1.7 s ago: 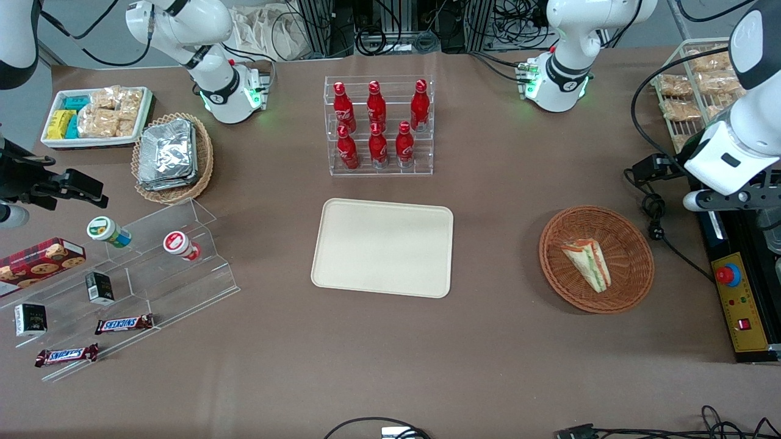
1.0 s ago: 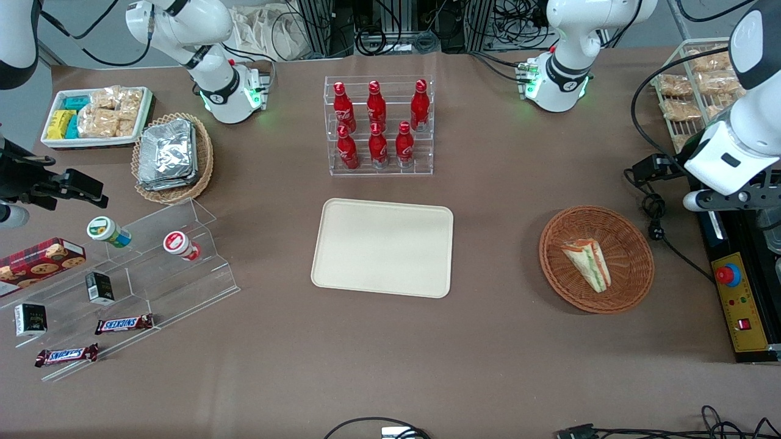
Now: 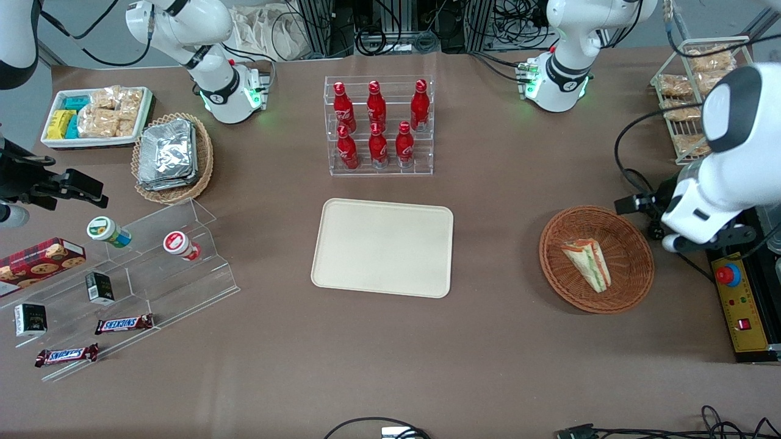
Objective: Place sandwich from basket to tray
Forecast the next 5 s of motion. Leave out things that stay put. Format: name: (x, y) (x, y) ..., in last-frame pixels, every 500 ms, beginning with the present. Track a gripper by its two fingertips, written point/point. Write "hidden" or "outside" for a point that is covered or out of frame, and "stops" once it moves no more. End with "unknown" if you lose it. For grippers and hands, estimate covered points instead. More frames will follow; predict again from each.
wrapped triangular sandwich: (588, 262) (588, 262) (588, 262) (588, 262) (588, 262) (586, 259) (579, 247) (539, 239) hidden hidden hidden
gripper: (620, 211)/(663, 202) (597, 245)/(633, 233) (590, 267)/(622, 254) (582, 271)/(611, 257) (573, 265)/(600, 250) (581, 259)/(591, 254) (585, 247)/(592, 244) (533, 235)/(542, 233) (467, 230)/(476, 230) (443, 234)/(451, 235) (435, 236)/(443, 237)

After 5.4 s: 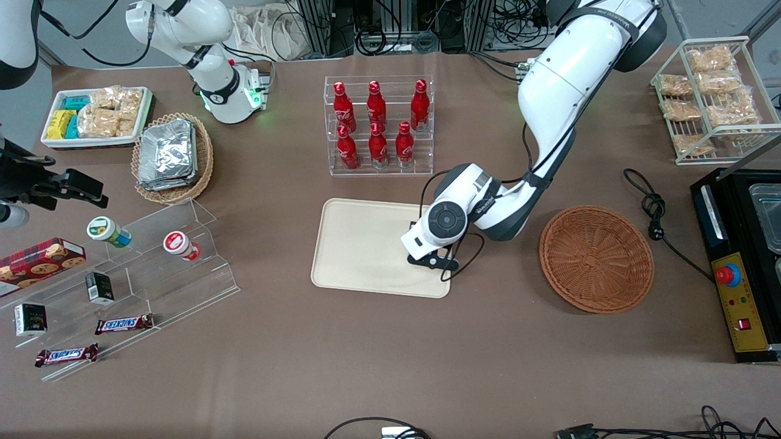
gripper: (430, 234)/(438, 235) (423, 236)/(447, 239) (445, 254)/(481, 256) (513, 235)/(558, 233) (585, 200)/(636, 198) (602, 192)/(651, 188) (605, 186)/(655, 183) (635, 184)/(686, 184) (639, 182)/(690, 183) (633, 181)/(684, 183) (629, 181)/(680, 183)

